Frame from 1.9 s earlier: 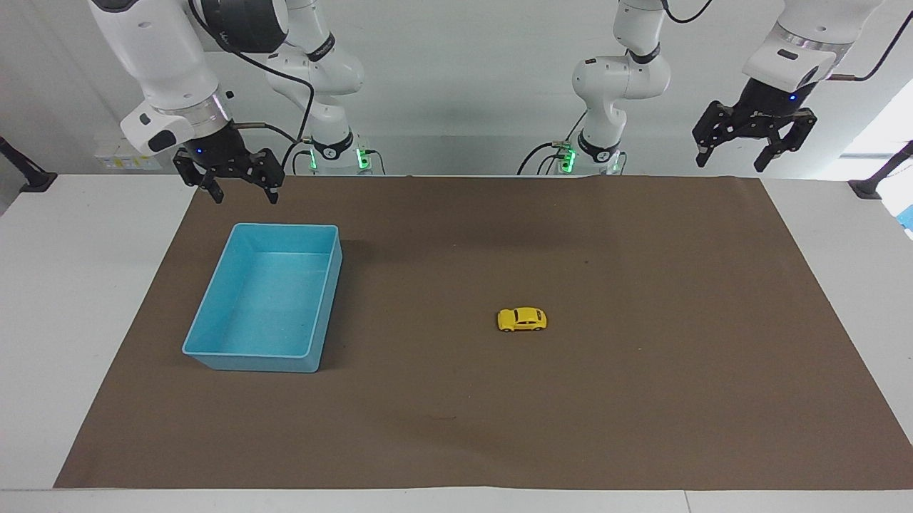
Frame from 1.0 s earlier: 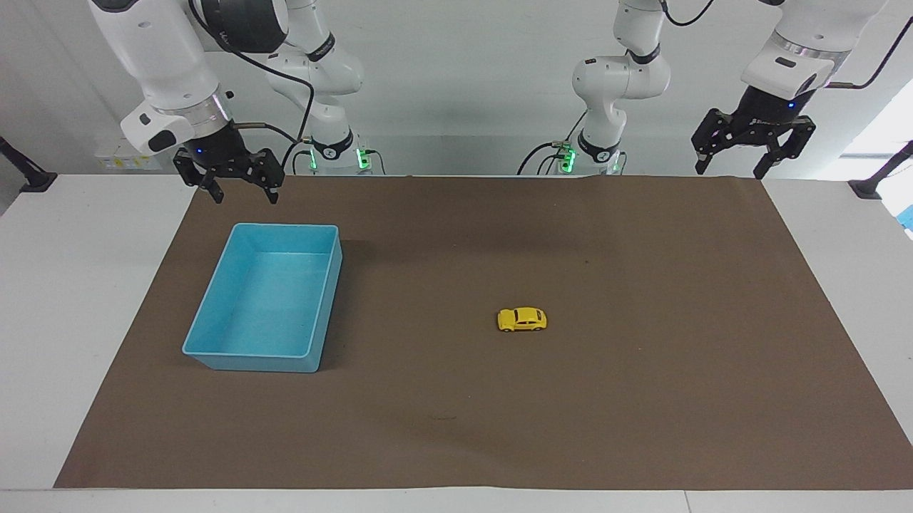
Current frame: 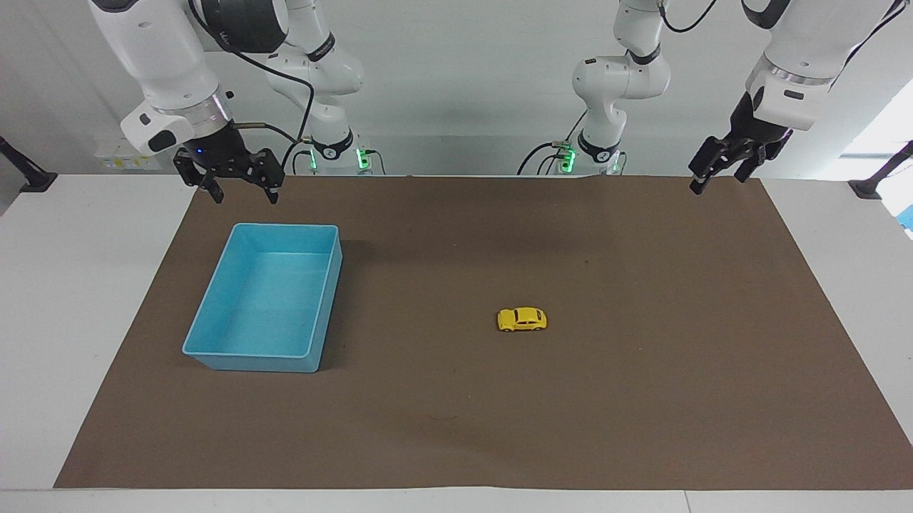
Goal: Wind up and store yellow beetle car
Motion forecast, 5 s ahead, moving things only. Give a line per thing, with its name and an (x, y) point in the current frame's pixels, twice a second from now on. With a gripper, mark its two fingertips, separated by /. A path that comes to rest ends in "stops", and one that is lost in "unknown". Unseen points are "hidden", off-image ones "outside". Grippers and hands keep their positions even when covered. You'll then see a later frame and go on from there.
robot's left gripper: (699, 190)/(740, 178) (702, 197)/(727, 173) (691, 220)/(697, 188) (668, 245)/(658, 210) (627, 263)/(613, 227) (579, 290)/(567, 253) (538, 313)/(529, 277) (536, 332)/(526, 296) (535, 338)/(524, 303) (529, 333)/(522, 306) (526, 328)/(524, 312)

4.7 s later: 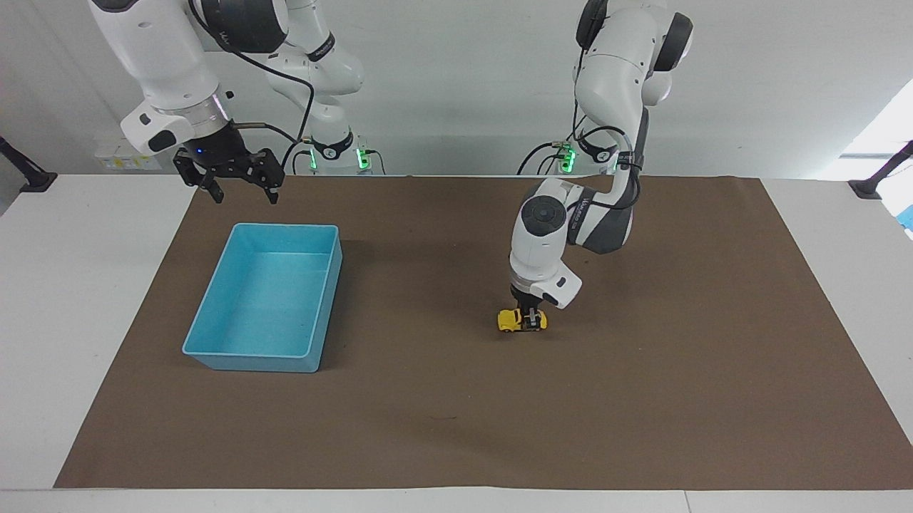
yellow beetle toy car: (522, 321) (525, 319) (554, 320) (583, 321) (593, 321) (551, 323) (418, 329) (362, 336) (350, 335) stops
robot's left gripper: (527, 328)/(523, 312) (528, 327)/(526, 311) (554, 328)/(550, 312) (594, 328)/(588, 312) (599, 328)/(593, 312) (614, 341)/(599, 306) (619, 344)/(603, 309) (629, 350)/(619, 313) (630, 340)/(637, 307) (664, 320)/(692, 296) (676, 291)/(721, 282)

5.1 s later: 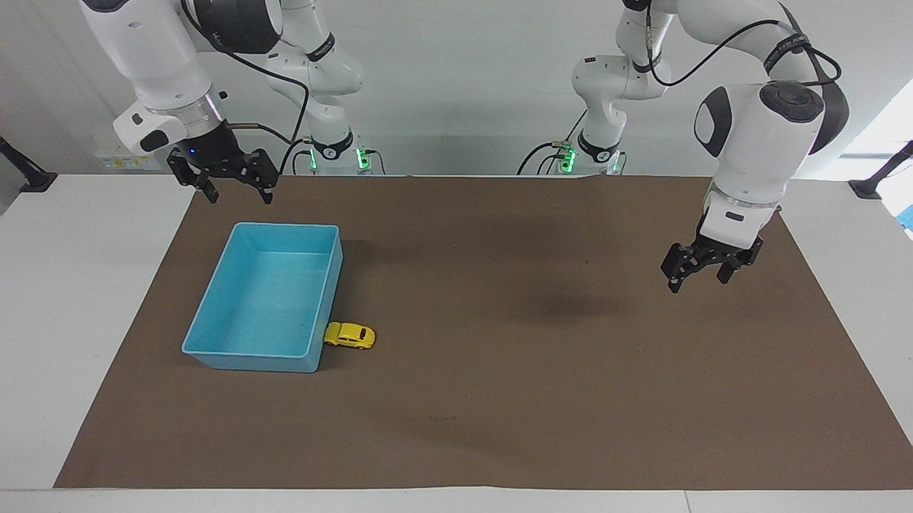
robot's left gripper: (677, 288)/(723, 279) (679, 246)/(729, 244) (683, 198)/(735, 197) (684, 173)/(737, 174) (695, 175)/(748, 177) (693, 176)/(746, 179) (694, 175)/(747, 178) stops
robot's right gripper: (217, 199)/(267, 200) (236, 202)/(287, 200) (250, 227)/(301, 225) (272, 262)/(321, 257) (303, 280)/(349, 278) (320, 289)/(361, 301) (338, 282)/(361, 310) (348, 286)/(355, 322) (356, 296)/(351, 332) (355, 311)/(350, 346) (354, 319)/(350, 352)

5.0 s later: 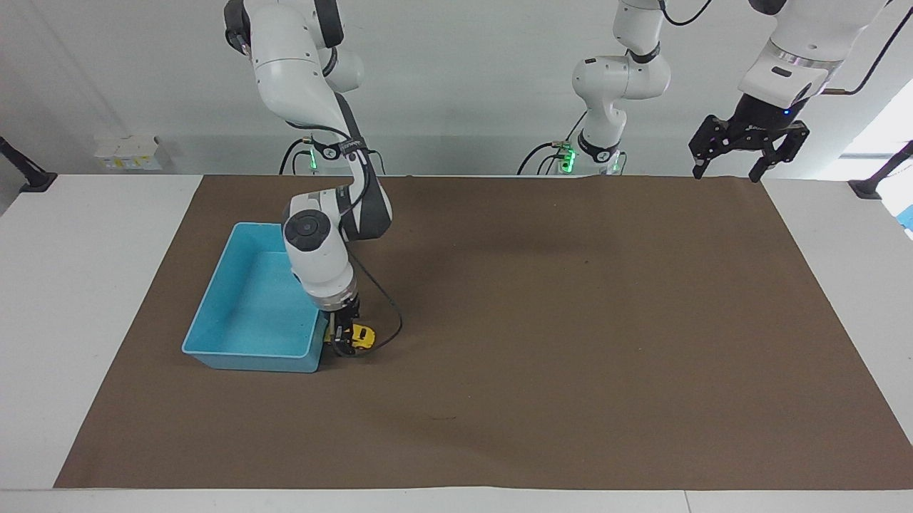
yellow beetle toy car: (349, 335) (350, 335) (357, 335) (363, 323) (364, 302) (356, 281) (339, 272) (306, 271) (264, 265) (250, 264) (262, 280)
robot's right gripper: (354, 319)/(350, 352) (352, 326)/(350, 347) (359, 326)/(358, 344) (366, 319)/(366, 337) (364, 293)/(368, 310) (354, 269)/(363, 285) (335, 262)/(348, 275) (300, 260)/(316, 270) (257, 254)/(277, 260) (241, 253)/(264, 255) (257, 273)/(278, 275)

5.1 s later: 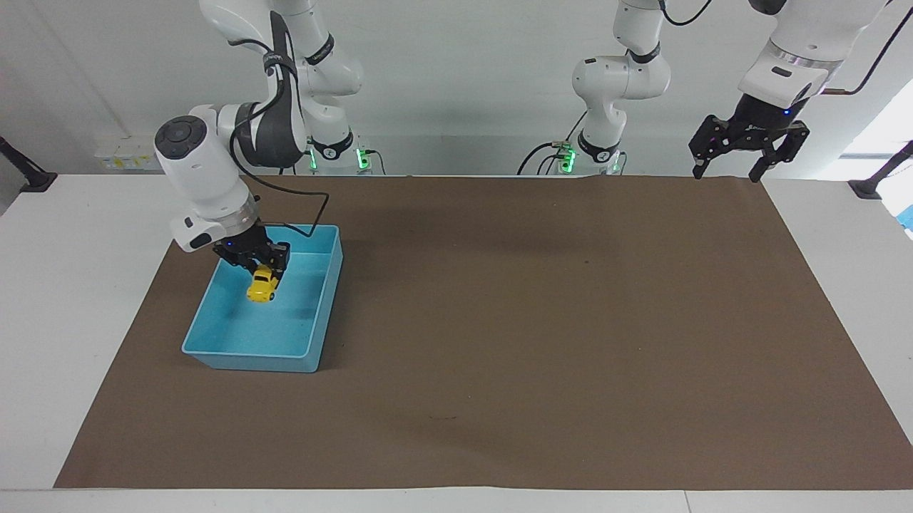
yellow beetle toy car: (264, 282) (275, 289) (280, 293) stops
robot's right gripper: (258, 274)/(279, 276) (269, 282)/(288, 283) (272, 286)/(291, 287) (275, 289)/(293, 290) (257, 288)/(296, 290) (246, 283)/(288, 285) (231, 257)/(276, 259) (225, 229)/(273, 230) (225, 207)/(274, 209) stops

